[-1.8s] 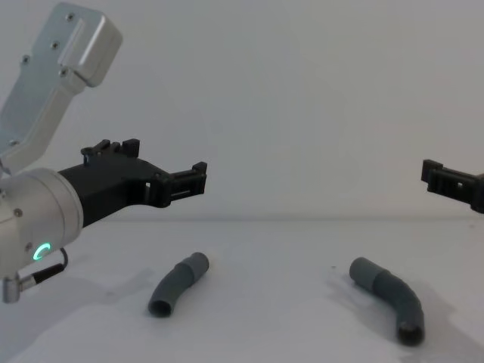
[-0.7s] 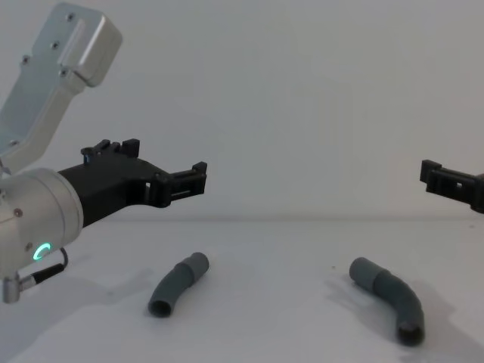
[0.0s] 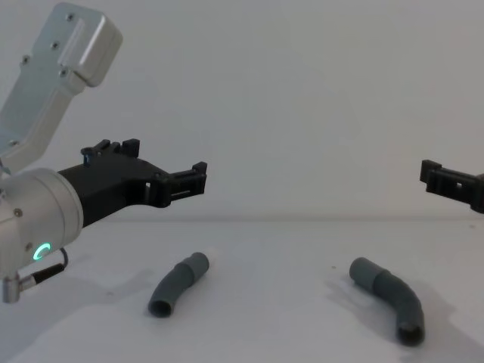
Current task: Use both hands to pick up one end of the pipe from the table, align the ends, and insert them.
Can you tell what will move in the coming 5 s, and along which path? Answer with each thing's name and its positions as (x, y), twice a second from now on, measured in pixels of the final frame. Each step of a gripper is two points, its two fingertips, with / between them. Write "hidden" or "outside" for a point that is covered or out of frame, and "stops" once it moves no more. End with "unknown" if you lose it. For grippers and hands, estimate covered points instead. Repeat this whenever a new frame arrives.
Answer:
left gripper: (202, 178)/(132, 150) (203, 187)/(135, 160) (205, 221)/(140, 197) (203, 262)/(142, 238) (206, 276)/(149, 250) (208, 280)/(153, 255) (211, 285)/(157, 260) (212, 290)/(160, 264) (210, 291)/(161, 267) (206, 292)/(162, 269) (203, 292)/(163, 271)

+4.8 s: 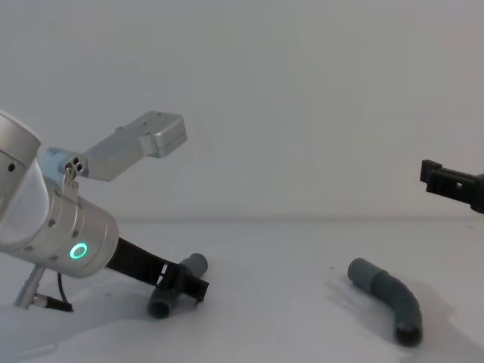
left gripper: (204, 293)/(163, 271) (201, 292)/(164, 272) (198, 291)/(166, 274) (194, 291)/(167, 275) (190, 290)/(169, 277) (186, 289)/(171, 278) stops
right gripper: (424, 175)/(482, 154) (424, 175)/(482, 154) (424, 175)/(482, 154) (415, 190)/(476, 171) (400, 216)/(464, 199) (384, 242)/(451, 228) (373, 260)/(436, 248) (367, 276)/(425, 263) (364, 287)/(419, 274) (362, 296)/(413, 282) (370, 295)/(407, 283)

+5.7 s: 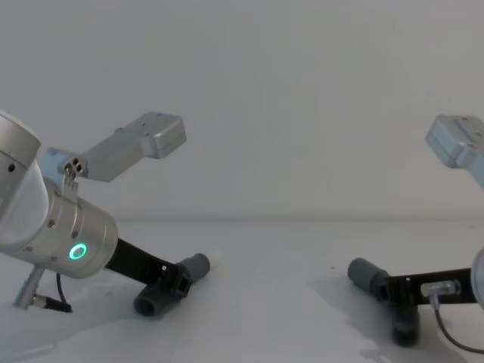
gray hose with white connector: (174, 283) (176, 283) (196, 265) (204, 247) (204, 234) (200, 229) (210, 230) (219, 234) stops
gray hose with open socket: (390, 296) (390, 295) (384, 261) (390, 241) (399, 227) (410, 233) (414, 251) (414, 264) (409, 263) (404, 263) (399, 258)
left gripper: (186, 289)/(171, 278) (188, 289)/(173, 278) (208, 273)/(193, 261) (212, 260)/(196, 242) (208, 249)/(193, 227) (201, 245)/(190, 220) (208, 246)/(199, 218) (214, 250)/(205, 221) stops
right gripper: (380, 293)/(399, 284) (382, 291)/(399, 284) (376, 258)/(392, 250) (380, 240)/(396, 229) (388, 230)/(401, 214) (402, 240)/(409, 218) (412, 260)/(413, 235) (412, 273)/(412, 246) (406, 272)/(406, 245) (400, 270)/(399, 245) (393, 265)/(394, 241)

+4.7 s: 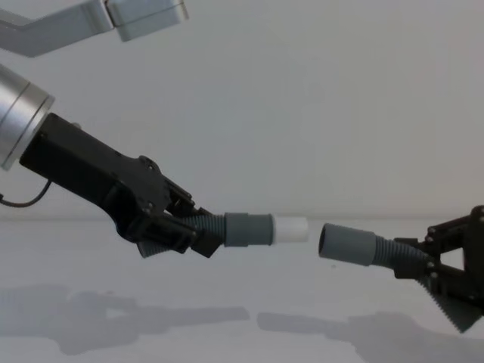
gray hose with white connector: (222, 231) (223, 231) (224, 232) (222, 238) (215, 253) (206, 265) (206, 268) (210, 268) (213, 268) (216, 267) (222, 269)
gray hose with open socket: (402, 262) (397, 255) (393, 252) (392, 258) (391, 263) (389, 265) (389, 268) (389, 272) (389, 277) (388, 281) (383, 280)
left gripper: (216, 248)/(207, 218) (218, 249)/(208, 218) (217, 249)/(209, 219) (215, 255)/(208, 225) (207, 270)/(201, 238) (198, 283)/(193, 251) (198, 285)/(193, 253) (202, 286)/(197, 253) (205, 286)/(201, 253) (208, 284)/(203, 252) (215, 286)/(210, 254)
right gripper: (397, 270)/(397, 245) (391, 262)/(391, 239) (387, 260)/(388, 236) (386, 266)/(386, 241) (386, 270)/(385, 245) (384, 273)/(383, 248) (383, 276)/(382, 250) (383, 280)/(382, 254) (383, 286)/(381, 259) (382, 290)/(380, 264) (376, 287)/(374, 261)

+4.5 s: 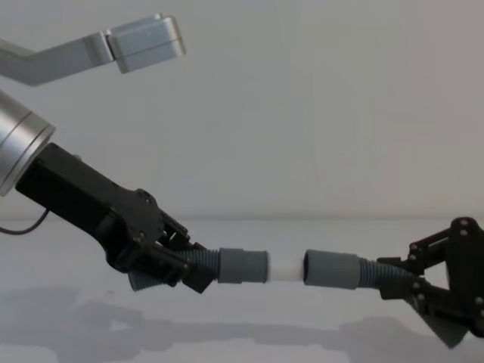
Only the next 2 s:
gray hose with white connector: (216, 267) (222, 269) (228, 271) (231, 271) (231, 270)
gray hose with open socket: (388, 281) (383, 280) (377, 279) stops
left gripper: (208, 284)/(203, 252) (215, 286)/(210, 254) (222, 288)/(217, 257) (228, 287)/(222, 256) (228, 286)/(222, 255)
right gripper: (382, 290)/(380, 264) (376, 287)/(374, 261) (371, 284)/(369, 259) stops

